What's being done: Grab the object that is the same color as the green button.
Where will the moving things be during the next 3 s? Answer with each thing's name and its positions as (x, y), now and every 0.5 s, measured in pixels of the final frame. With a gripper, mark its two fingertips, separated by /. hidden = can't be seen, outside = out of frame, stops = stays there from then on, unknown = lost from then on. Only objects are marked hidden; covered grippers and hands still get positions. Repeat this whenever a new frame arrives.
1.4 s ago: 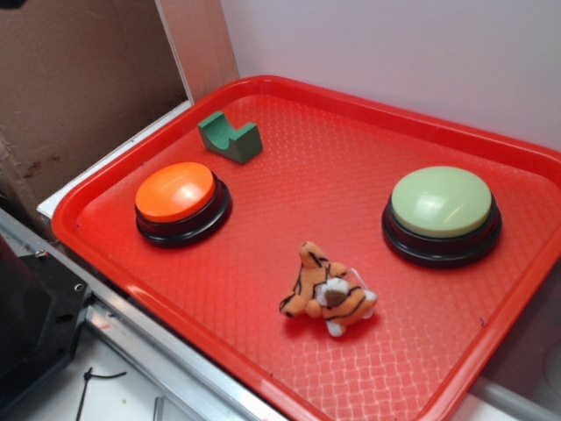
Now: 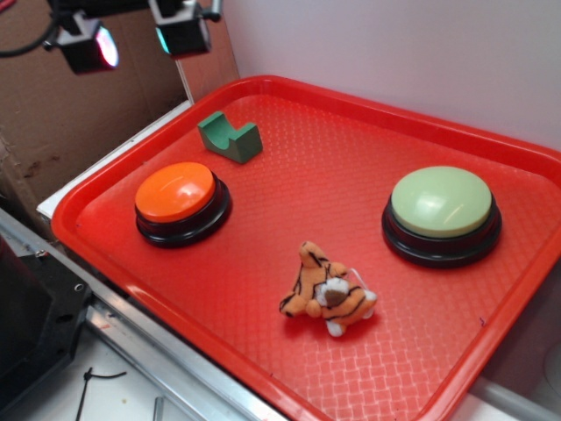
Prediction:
green arch block: (231, 139) (231, 139) (231, 139) (231, 128) (232, 118) (216, 89) (188, 46)
robot's right gripper: (114, 68)/(190, 55) (196, 117)/(256, 89) (223, 147)/(277, 120) (230, 154)/(272, 132) (227, 150)/(271, 135) (217, 97)/(268, 96) (197, 55)/(245, 58)

